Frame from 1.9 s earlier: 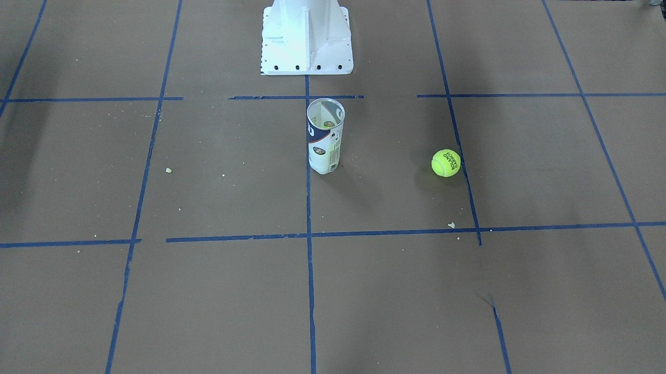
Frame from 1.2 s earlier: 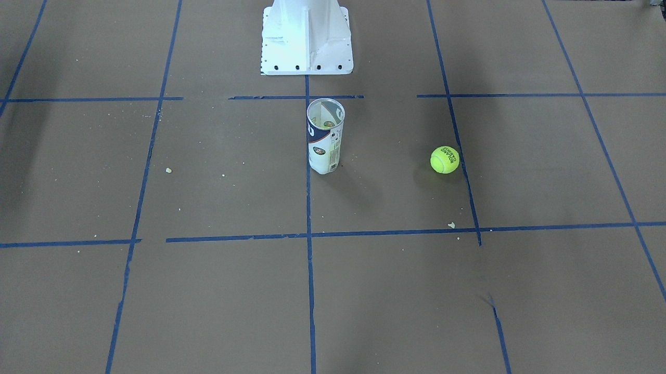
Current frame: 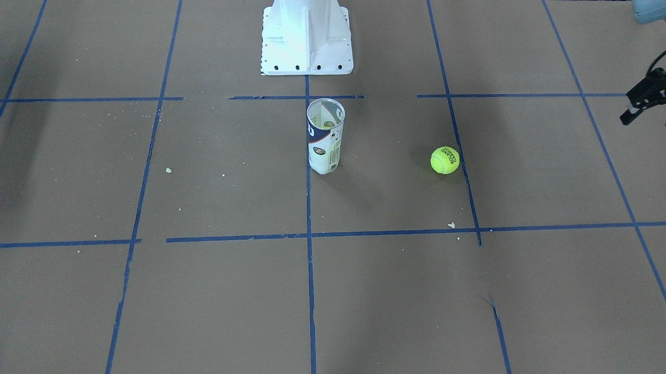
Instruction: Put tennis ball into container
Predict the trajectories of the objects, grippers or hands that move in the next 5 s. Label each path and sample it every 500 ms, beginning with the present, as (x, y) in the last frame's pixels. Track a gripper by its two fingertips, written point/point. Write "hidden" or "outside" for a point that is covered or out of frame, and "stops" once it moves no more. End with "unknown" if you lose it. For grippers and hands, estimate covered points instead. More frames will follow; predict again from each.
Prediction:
yellow tennis ball: (444, 160) (444, 160) (444, 160) (444, 160) (444, 160) (442, 154) (439, 144) (433, 131) (405, 88) (370, 97) (335, 105)
robot's left gripper: (665, 130)/(623, 124) (563, 139)/(526, 138) (497, 147)/(463, 150) (469, 155)/(437, 160) (462, 159)/(431, 165) (457, 162)/(426, 168) (450, 162)/(428, 165) (444, 139)/(420, 143) (414, 97)/(386, 102) (364, 97)/(334, 106) (343, 108)/(314, 117)

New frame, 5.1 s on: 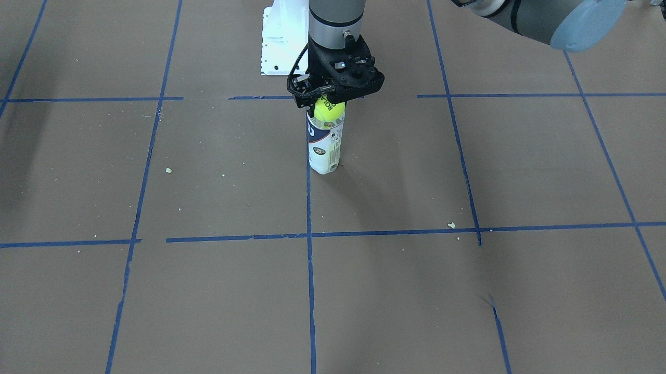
yellow tennis ball: (328, 107) (327, 112) (327, 117) stops
robot's left gripper: (341, 109)/(313, 118) (342, 110)/(313, 119) (349, 104)/(308, 117) (387, 103)/(345, 109) (524, 157)/(478, 154) outside/(626, 155) outside outside outside outside outside

